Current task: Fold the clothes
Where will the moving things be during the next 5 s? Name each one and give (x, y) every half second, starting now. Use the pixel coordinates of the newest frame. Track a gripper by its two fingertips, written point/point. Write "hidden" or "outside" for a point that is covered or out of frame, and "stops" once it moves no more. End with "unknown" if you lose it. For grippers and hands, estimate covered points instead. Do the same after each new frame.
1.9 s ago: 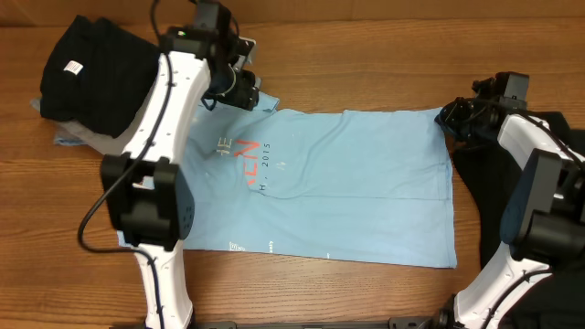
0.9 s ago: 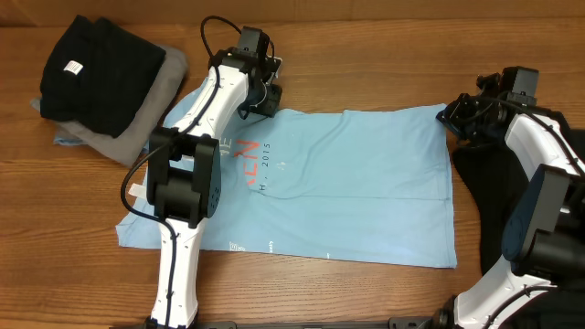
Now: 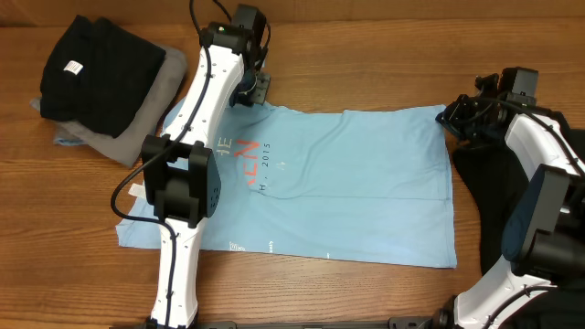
robot's left gripper: (244, 102)/(248, 103) (226, 106)/(251, 112) (183, 101)/(208, 98) (199, 106)/(214, 104) (197, 106)/(217, 103) (198, 99)/(214, 97) (197, 100)/(210, 98) (199, 99)/(208, 98) (204, 100)/(204, 100) (198, 92)/(198, 92) (189, 79)/(189, 79)

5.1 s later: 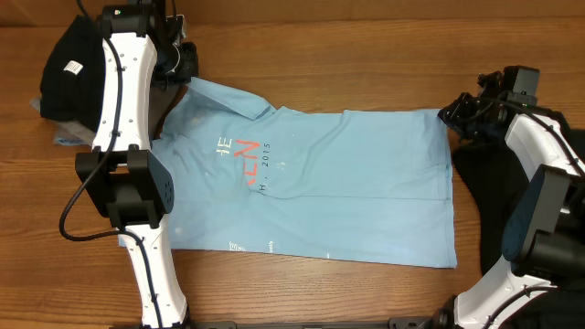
light blue T-shirt: (296, 180) (296, 180) (296, 180) (296, 180) (296, 180) (296, 180) (296, 180) (296, 180) (298, 179) (297, 186) (291, 196)
robot's left gripper: (189, 79)/(189, 79) (190, 80)/(190, 80) (194, 80)/(195, 80) (197, 84)/(197, 84) (197, 84)/(197, 84) (197, 83)/(197, 83) (198, 83)/(198, 83) (199, 84)/(199, 84) (188, 82)/(188, 82) (168, 101)/(168, 101) (128, 151)/(128, 151)
robot's right gripper: (440, 114)/(446, 118) (445, 102)/(458, 111) (440, 113)/(448, 118) (440, 117)/(440, 117) (441, 105)/(456, 114) (443, 108)/(454, 115) (440, 108)/(451, 115) (443, 116)/(443, 116) (458, 99)/(458, 99) (464, 132)/(464, 132) (468, 167)/(468, 167)

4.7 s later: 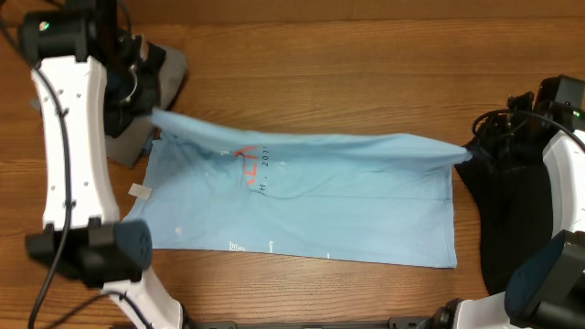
light blue T-shirt: (294, 192) (288, 199) (281, 206) stops
robot's left gripper: (148, 114)/(149, 114) (118, 172)/(118, 172) (114, 177)/(114, 177) (123, 198)/(124, 198) (116, 201)/(125, 198) (111, 198)/(133, 190) (147, 169)/(170, 163) (139, 147)/(164, 142) (117, 151)/(142, 143) (134, 155)/(157, 149) (142, 148)/(162, 143)
robot's right gripper: (467, 147)/(467, 147) (473, 183)/(474, 183) (476, 201)/(476, 202) (471, 219)/(471, 219) (464, 223)/(475, 231) (457, 196)/(473, 208) (445, 159)/(463, 171) (447, 173)/(462, 185) (443, 186)/(460, 201) (451, 202)/(451, 202) (458, 200)/(458, 200)

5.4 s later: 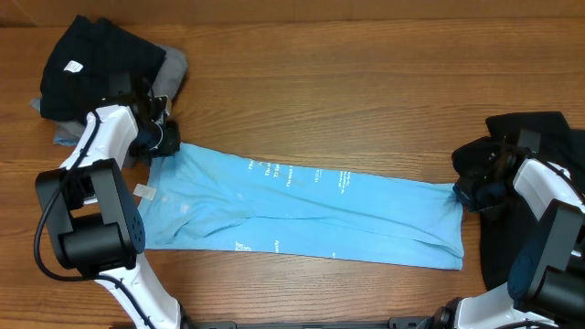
light blue T-shirt: (283, 210) (288, 210) (288, 210) (288, 210) (289, 211) (284, 211) (270, 212) (268, 210) (282, 195) stops
robot's left gripper: (170, 150)/(174, 150) (155, 150)/(163, 149) (148, 144)/(158, 142) (143, 147)/(158, 144) (182, 171)/(182, 171) (156, 199)/(156, 199) (139, 204)/(140, 204) (141, 174)/(148, 170) (149, 166)/(157, 161) (159, 170)/(166, 167) (153, 181)/(163, 178)
robot's right gripper: (460, 201)/(460, 201) (466, 202)/(467, 203) (467, 203)/(467, 203) (474, 174)/(490, 189) (458, 160)/(473, 175) (452, 158)/(473, 177) (441, 183)/(446, 187) (423, 199)/(423, 199) (424, 153)/(428, 159) (423, 130)/(437, 146) (436, 151)/(454, 170)

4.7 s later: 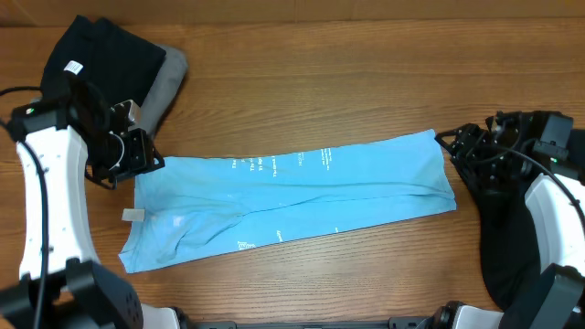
light blue T-shirt: (282, 195) (282, 195) (278, 196) (265, 200) (252, 204) (247, 206) (258, 204) (279, 201) (272, 205) (257, 209) (254, 209)
robot's left gripper: (146, 170)/(163, 164) (163, 199)/(163, 199) (148, 220)/(148, 220) (108, 224)/(113, 219) (99, 194)/(113, 182) (110, 190)/(120, 181) (116, 188)/(124, 180) (106, 165)/(115, 157) (110, 164)/(120, 155) stops
robot's right gripper: (435, 138)/(451, 157) (436, 153)/(453, 172) (437, 157)/(453, 174) (430, 165)/(451, 183) (399, 175)/(420, 187) (382, 182)/(395, 186) (403, 182)/(403, 183) (448, 143)/(449, 143) (360, 162)/(360, 162) (310, 174)/(311, 174) (282, 193)/(297, 190)

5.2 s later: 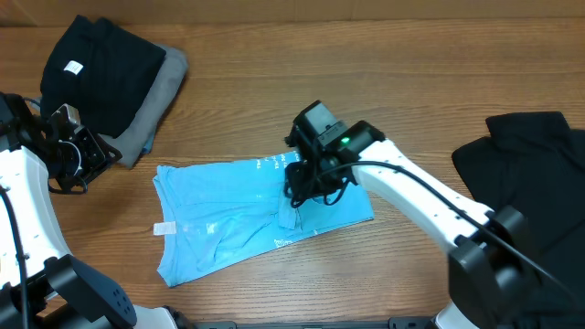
light blue T-shirt: (254, 209) (254, 209) (254, 209) (254, 209) (254, 209) (254, 209) (254, 209) (254, 209) (254, 209) (251, 216) (247, 227)
robot's left gripper: (110, 165)/(120, 156) (110, 164)/(121, 156) (110, 164)/(120, 156) (109, 165)/(121, 155) (109, 165)/(122, 155) (110, 168)/(123, 157) (110, 168)/(123, 157) (110, 168)/(123, 158) (124, 166)/(137, 158) (134, 167)/(154, 158) (134, 183)/(158, 171)
robot's right gripper: (288, 194)/(303, 190) (325, 171)/(349, 173) (295, 181)/(300, 181) (269, 179)/(282, 180) (291, 207)/(297, 208) (267, 226)/(273, 225) (294, 193)/(295, 194) (257, 250)/(257, 250) (281, 174)/(282, 174) (254, 200)/(254, 200) (288, 178)/(291, 178)

